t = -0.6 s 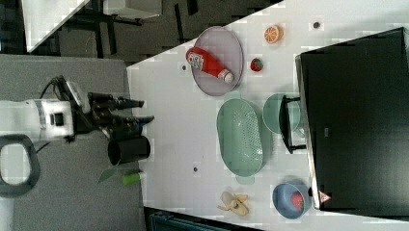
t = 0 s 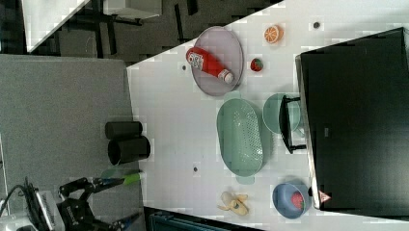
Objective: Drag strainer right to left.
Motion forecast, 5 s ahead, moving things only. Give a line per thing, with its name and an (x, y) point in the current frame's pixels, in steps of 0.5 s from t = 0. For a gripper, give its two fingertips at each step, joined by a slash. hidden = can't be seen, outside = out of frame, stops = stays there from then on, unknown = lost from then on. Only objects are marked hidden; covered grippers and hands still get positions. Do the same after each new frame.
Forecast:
green oval strainer: (241, 137) (241, 137) (241, 137) (241, 137) (237, 139) (230, 141) (216, 143) (200, 141) (190, 142) (180, 140) (175, 141)
black two-finger gripper: (125, 180)/(140, 214) (171, 158)/(183, 189) (217, 136)/(225, 163) (234, 118)/(240, 143) (231, 118)/(236, 143) (227, 127)/(231, 151) (216, 132)/(218, 154) (198, 130)/(201, 151) (189, 129)/(190, 150) (177, 127)/(179, 147) (165, 125)/(167, 144)

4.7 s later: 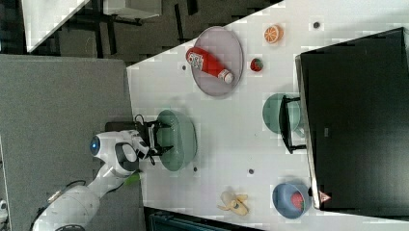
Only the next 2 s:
black two-finger gripper: (171, 126)/(174, 146) (160, 124)/(163, 142) (149, 121)/(151, 139) (140, 117)/(144, 135) (149, 99)/(168, 132)

